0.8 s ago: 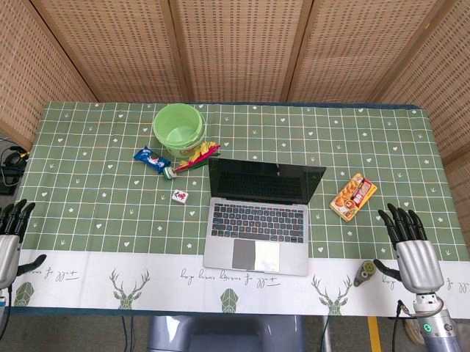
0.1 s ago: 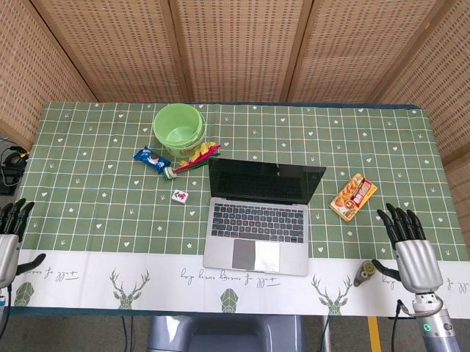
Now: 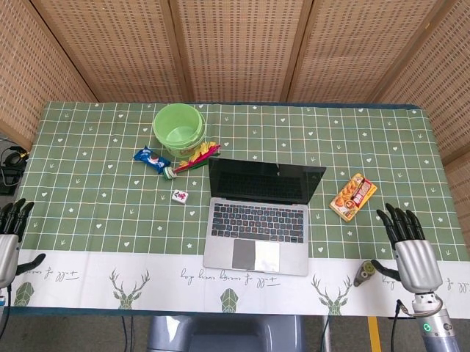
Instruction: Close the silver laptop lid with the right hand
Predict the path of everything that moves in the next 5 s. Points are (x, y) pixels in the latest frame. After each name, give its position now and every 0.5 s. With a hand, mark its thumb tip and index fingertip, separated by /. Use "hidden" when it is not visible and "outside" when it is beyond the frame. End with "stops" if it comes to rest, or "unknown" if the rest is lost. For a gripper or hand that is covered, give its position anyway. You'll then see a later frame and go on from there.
silver laptop: (260, 215) (260, 215) (260, 215) (260, 215) (260, 216) (259, 218) (255, 224) (250, 231) (248, 239) (246, 245) (246, 246)
right hand: (372, 260)/(377, 210) (351, 247)/(360, 202) (336, 212)/(343, 185) (329, 192)/(335, 166) (318, 188)/(319, 164) (310, 188)/(306, 166) (310, 191)/(299, 178) (306, 198)/(294, 191) (297, 212)/(288, 205) (287, 231)/(279, 222) (278, 248)/(269, 238)

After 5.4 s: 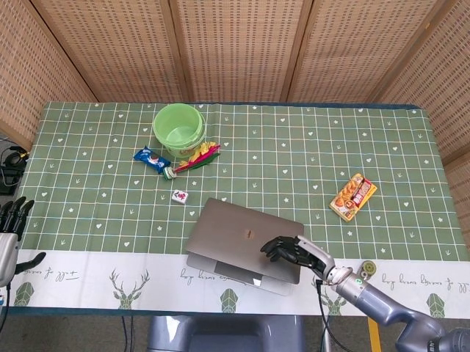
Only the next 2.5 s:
right hand: (271, 260)/(261, 251) (264, 271)/(254, 263) (260, 280)/(248, 272) (260, 275)/(249, 268) (284, 262)/(283, 224) (330, 253)/(334, 200)

